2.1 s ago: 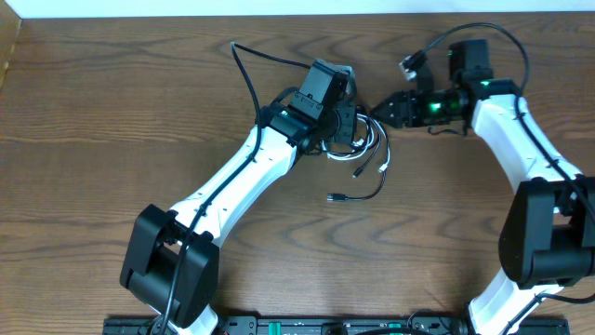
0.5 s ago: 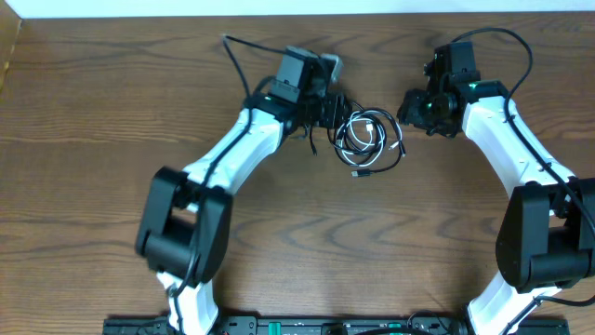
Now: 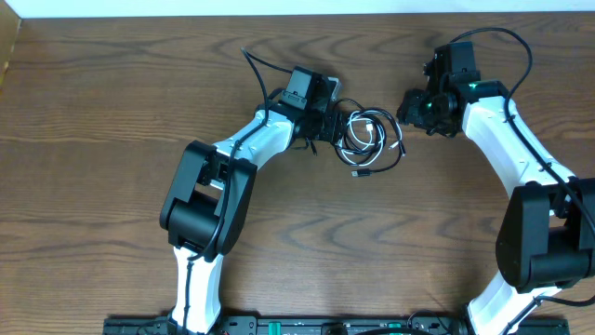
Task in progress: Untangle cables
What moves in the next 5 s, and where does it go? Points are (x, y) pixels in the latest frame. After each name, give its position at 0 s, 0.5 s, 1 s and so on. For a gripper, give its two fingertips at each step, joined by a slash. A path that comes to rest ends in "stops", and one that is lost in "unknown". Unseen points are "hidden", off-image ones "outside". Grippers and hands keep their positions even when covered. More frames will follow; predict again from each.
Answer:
white cable: (362, 139) (362, 139) (365, 139) (348, 136) (340, 133) (337, 130) (352, 124) (346, 122) stops
long black cable: (353, 134) (353, 134) (357, 134) (337, 132) (331, 129) (330, 126) (335, 118) (325, 116) stops
short black cable: (371, 141) (371, 141) (372, 141) (357, 141) (345, 136) (335, 130) (353, 123) (351, 125) stops
robot's left gripper: (337, 116)/(353, 120) (329, 106)/(345, 111) (340, 113)/(351, 116) (344, 108)/(345, 108) (345, 77)/(346, 77) (350, 75)/(351, 75) (298, 44)/(300, 44) (272, 57)/(274, 57) (321, 102)/(333, 100) (333, 113)/(350, 112) (328, 110)/(340, 109)
robot's right gripper: (400, 112)/(422, 118) (399, 112)/(422, 118) (399, 112)/(422, 118) (384, 116)/(407, 119) (352, 109)/(380, 110) (342, 109)/(370, 111) (363, 118)/(389, 126) (374, 122)/(399, 131) stops

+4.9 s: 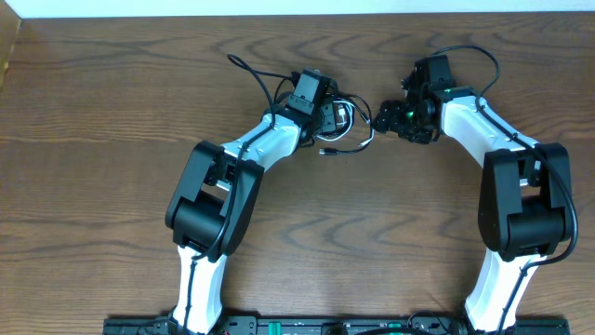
white cable: (341, 122) (348, 127) (343, 118) (343, 115) (343, 124) (343, 131) (343, 132) (342, 133) (335, 131) (326, 129) (329, 113)
long black cable: (323, 116) (331, 120) (333, 115) (335, 113) (333, 120) (335, 128) (336, 129) (335, 131) (328, 129) (321, 127) (321, 114)
short black cable: (345, 126) (351, 133) (345, 127) (341, 121) (342, 129) (347, 136) (348, 138) (346, 139) (338, 135) (329, 130) (331, 117)
robot's left gripper: (324, 108)/(338, 107) (338, 120)/(339, 120) (335, 87)/(337, 87) (340, 88)/(341, 88) (317, 57)/(319, 57) (321, 82)/(338, 83) (315, 103)/(340, 111) (321, 112)/(332, 115) (324, 112)/(326, 113) (331, 101)/(333, 102) (333, 84)/(334, 84)
robot's right gripper: (375, 124)/(402, 132) (375, 126)/(399, 132) (370, 86)/(395, 81) (351, 102)/(377, 103) (366, 122)/(392, 129) (370, 120)/(395, 127) (371, 121)/(396, 127) (371, 121)/(396, 127) (352, 120)/(375, 122) (339, 118)/(360, 117) (334, 110)/(356, 113)

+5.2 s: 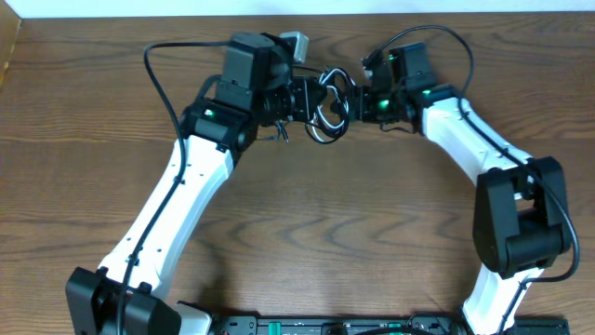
white cable: (327, 105) (341, 95) (336, 90) (331, 85) (326, 80) (335, 112) (290, 134) (287, 113) (283, 119) (336, 120) (401, 126)
long black cable: (319, 107) (332, 97) (328, 93) (324, 89) (321, 86) (318, 104) (282, 125) (285, 95) (287, 93) (295, 106) (301, 140)
short black cable: (331, 109) (346, 98) (342, 100) (337, 103) (333, 105) (346, 127) (296, 139) (286, 124) (285, 125) (321, 124) (382, 131)
robot's left gripper: (331, 80)/(333, 80) (343, 72)/(344, 73) (328, 56)/(329, 57) (314, 39)/(315, 39) (319, 51)/(320, 51) (265, 58)/(266, 57) (271, 57)/(272, 57) (285, 1)/(286, 1) (289, 5)/(290, 4) (236, 5)/(237, 5) outside
robot's right gripper: (334, 105)/(354, 108) (376, 82)/(387, 85) (409, 63)/(430, 66) (336, 76)/(357, 75) (334, 98)/(340, 99) (368, 107)/(372, 107) (349, 103)/(364, 104) (315, 81)/(331, 84) (286, 92)/(292, 95) (384, 87)/(384, 87) (437, 112)/(437, 112)

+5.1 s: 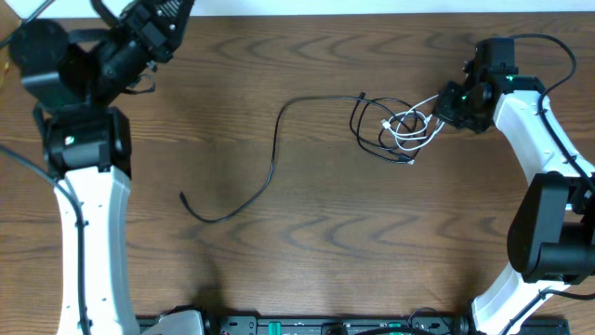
white cable: (410, 127) (403, 117) (398, 122) (394, 127) (392, 124) (379, 98) (344, 83) (333, 81) (326, 73) (306, 72) (285, 94)
long black cable: (302, 144) (302, 144) (306, 146) (311, 147) (311, 146) (311, 140) (283, 130) (278, 128) (268, 125) (259, 118) (275, 109)
short black cable: (390, 132) (391, 128) (389, 131) (386, 136) (383, 136) (365, 135) (336, 119) (343, 121) (331, 111) (370, 113) (413, 122)
robot's left gripper: outside (248, 32)/(262, 30) (306, 72)/(325, 73) (365, 99)/(385, 102) (384, 113)/(386, 113) (387, 54)/(389, 54) (355, 40)/(356, 40) (334, 30)/(335, 30) (312, 21)/(314, 21) (228, 8)/(230, 8) (207, 6)/(208, 6)
robot's right gripper: (440, 112)/(440, 112) (408, 92)/(409, 92) (411, 88)/(429, 95) (451, 86)/(475, 100) (449, 89)/(475, 102) (415, 74)/(440, 83) (372, 82)/(395, 87) (333, 113)/(351, 113) (356, 109)/(356, 109) (430, 118)/(430, 118) (465, 133)/(465, 133)

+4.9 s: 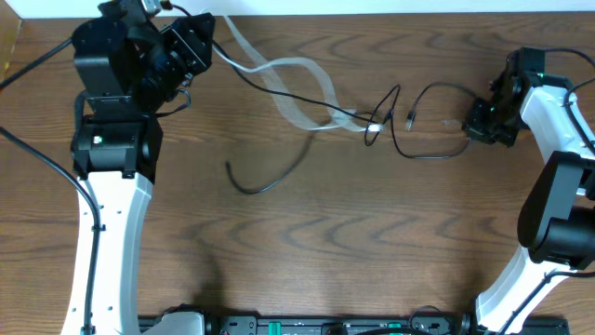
white cable: (293, 91) (232, 110) (246, 99) (260, 94) (248, 108) (227, 126) (206, 144) (192, 159) (204, 157) (217, 155) (249, 157)
long black cable: (279, 107) (246, 123) (248, 121) (255, 119) (251, 121) (253, 132) (254, 143) (257, 152) (266, 153) (274, 154) (295, 149)
short black cable: (418, 123) (377, 116) (361, 111) (351, 107) (349, 106) (381, 102) (413, 98) (439, 96) (442, 103) (445, 110) (445, 110)
robot's left gripper: (212, 6)/(213, 5) (195, 29)/(196, 28) (230, 17)/(232, 17) (238, 18)/(239, 19) (241, 29)/(242, 29) (218, 86)/(219, 85) (166, 111)/(168, 111) (149, 115)/(151, 114) (169, 115)/(171, 115) (216, 108)/(217, 108) (296, 119)/(297, 120)
robot's right gripper: (469, 134)/(469, 134) (443, 123)/(446, 124) (379, 72)/(404, 74) (314, 87)/(337, 97) (297, 68)/(297, 68) (367, 16)/(367, 16) (444, 54)/(444, 54) (471, 84)/(471, 84) (471, 89)/(500, 98) (464, 123)/(487, 134) (461, 120)/(482, 133)

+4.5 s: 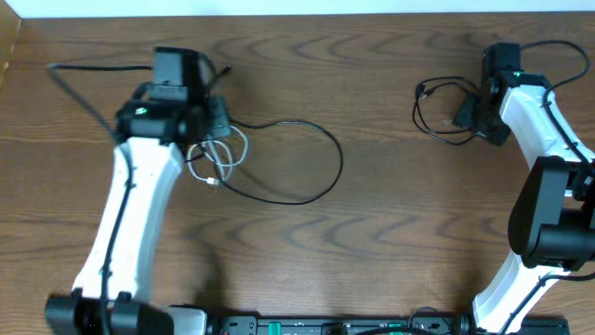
white cable: (217, 155) (249, 157) (274, 159) (274, 159) (274, 159) (278, 158) (283, 158) stops
long black cable: (274, 154) (295, 149) (311, 145) stops
short black cable: (445, 110) (445, 110) (445, 110) (445, 110) (448, 114) (459, 116) (490, 108) (543, 102) (564, 105) (563, 109) (563, 103)
robot's left gripper: (216, 108)/(217, 108) (296, 119)/(297, 120) (305, 124)/(307, 124) (305, 124)/(307, 124) (306, 122)/(307, 122) (305, 121)/(308, 122) (300, 121)/(313, 123) (299, 117)/(317, 120) stops
robot's right gripper: (464, 123)/(487, 134) (461, 120)/(482, 133) (465, 129)/(484, 143) (471, 128)/(485, 139) (469, 135)/(483, 144) (480, 149)/(480, 149) (573, 57)/(573, 57) outside (583, 87)/outside (577, 134)/(577, 134) (577, 150)/(577, 150)

